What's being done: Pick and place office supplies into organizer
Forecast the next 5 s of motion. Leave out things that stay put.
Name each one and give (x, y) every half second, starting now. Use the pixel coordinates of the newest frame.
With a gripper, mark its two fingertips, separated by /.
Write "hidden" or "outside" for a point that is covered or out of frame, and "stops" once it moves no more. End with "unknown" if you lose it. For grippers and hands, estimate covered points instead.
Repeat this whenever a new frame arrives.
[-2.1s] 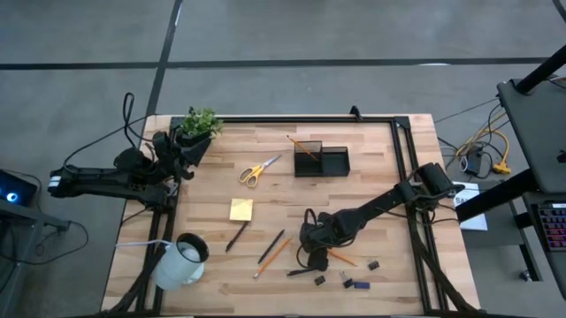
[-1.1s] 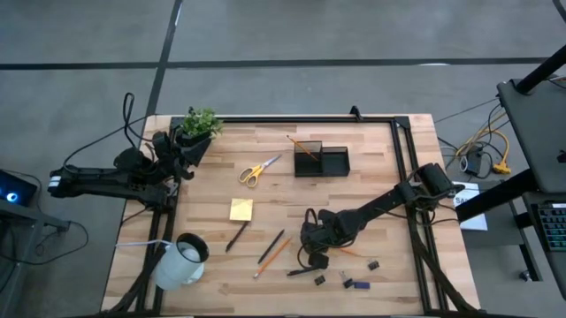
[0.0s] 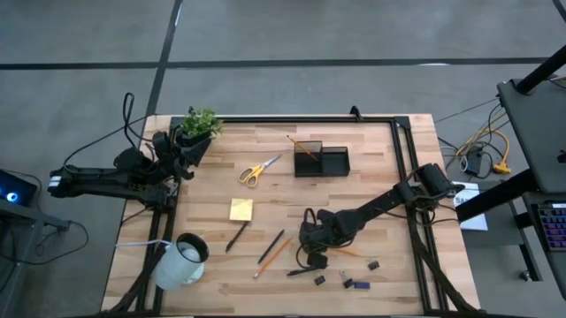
orange pencil: (334, 248) (333, 247) (328, 247) (323, 246) (314, 241) (301, 234) (289, 224) (279, 206) (270, 188) (269, 177) (272, 173)
robot's right gripper: (313, 243)/(313, 243) (315, 243)/(315, 243) (312, 244)/(312, 243) (307, 244)/(307, 244) (296, 239)/(296, 239) (284, 234)/(284, 234) (269, 220)/(269, 220) (263, 202)/(263, 202) (254, 180)/(254, 180) (256, 165)/(256, 165) (259, 157)/(259, 157)

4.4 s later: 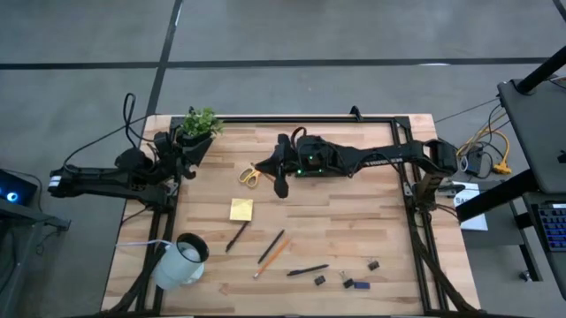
orange pencil: (269, 178) (272, 173) (274, 169) (275, 162) (279, 151) (283, 140) (289, 131) (294, 129) (297, 131) (300, 133) (302, 135)
robot's right gripper: (256, 167)/(256, 166) (258, 158)/(258, 158) (263, 161)/(263, 160) (264, 152)/(264, 151) (267, 138)/(267, 138) (273, 129)/(273, 128) (280, 118)/(280, 118) (286, 118)/(286, 118) (287, 119)/(287, 119) (291, 122)/(291, 122) (292, 124)/(292, 124)

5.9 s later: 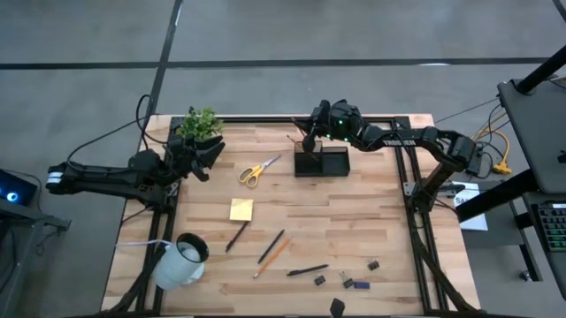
orange pencil: (304, 135) (303, 134) (302, 137) (302, 141) (304, 146) stops
robot's right gripper: (294, 121)/(294, 121) (296, 121)/(297, 121) (294, 121)/(294, 121) (294, 129)/(294, 128) (296, 135)/(296, 134) (296, 136)/(296, 136) (296, 137)/(297, 134) (295, 135)/(297, 131) (293, 139)/(294, 136) (300, 161)/(300, 158) (304, 186)/(303, 181)

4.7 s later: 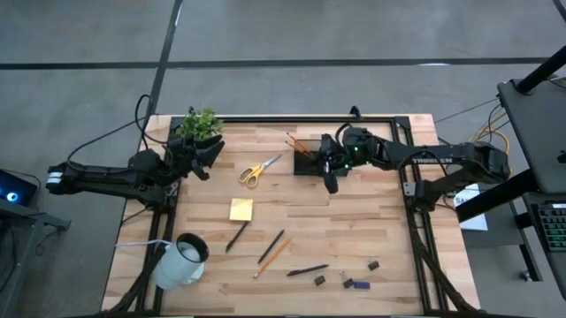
robot's left gripper: (222, 137)/(224, 142) (226, 139)/(228, 143) (231, 141)/(233, 145) (231, 141)/(233, 145) (233, 142)/(235, 146) (234, 142)/(236, 146) stops
robot's right gripper: (302, 170)/(302, 166) (305, 196)/(304, 190) (307, 214)/(305, 205) (305, 236)/(304, 226) (302, 261)/(300, 251) (305, 271)/(304, 262) (317, 284)/(315, 276) (321, 285)/(319, 278) (318, 284)/(315, 274) (319, 286)/(316, 278) (319, 285)/(317, 279)

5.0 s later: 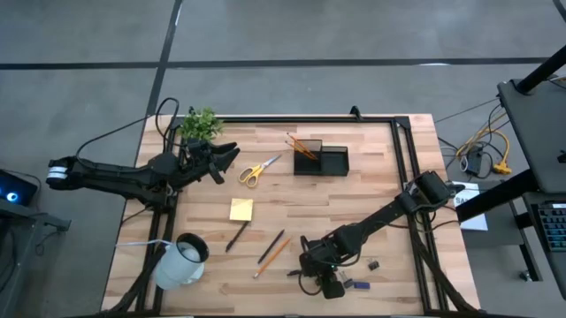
black binder clip: (319, 280) (319, 280) (319, 280) (318, 280) (318, 280) (317, 280) (315, 280) (311, 280) (305, 273) (298, 257) (292, 234)
robot's right gripper: (319, 285)/(317, 279) (320, 282)/(319, 279) (321, 281)/(319, 277) (320, 280)/(320, 279) (320, 279)/(320, 279) (320, 279)/(320, 279) (317, 281)/(317, 281) (312, 283)/(312, 283) (309, 277)/(309, 277) (300, 258)/(300, 258) (293, 235)/(293, 235)

